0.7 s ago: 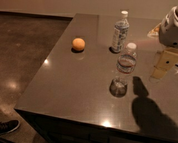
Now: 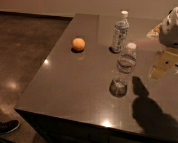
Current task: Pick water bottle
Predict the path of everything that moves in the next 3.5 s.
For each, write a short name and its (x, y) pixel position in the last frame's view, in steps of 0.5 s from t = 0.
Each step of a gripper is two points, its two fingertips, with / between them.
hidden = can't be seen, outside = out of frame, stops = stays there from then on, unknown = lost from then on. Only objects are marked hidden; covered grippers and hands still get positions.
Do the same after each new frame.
clear water bottle with red-edged label: (125, 66) (125, 66) (125, 66) (125, 66) (125, 66) (125, 66) (123, 63) (122, 59)
robot gripper: (150, 81)/(147, 35) (145, 82)/(143, 38) (140, 83)/(139, 41) (135, 82)/(135, 45) (129, 81)/(130, 48) (123, 77)/(124, 54) (118, 69)/(121, 54) (116, 65)/(119, 52)

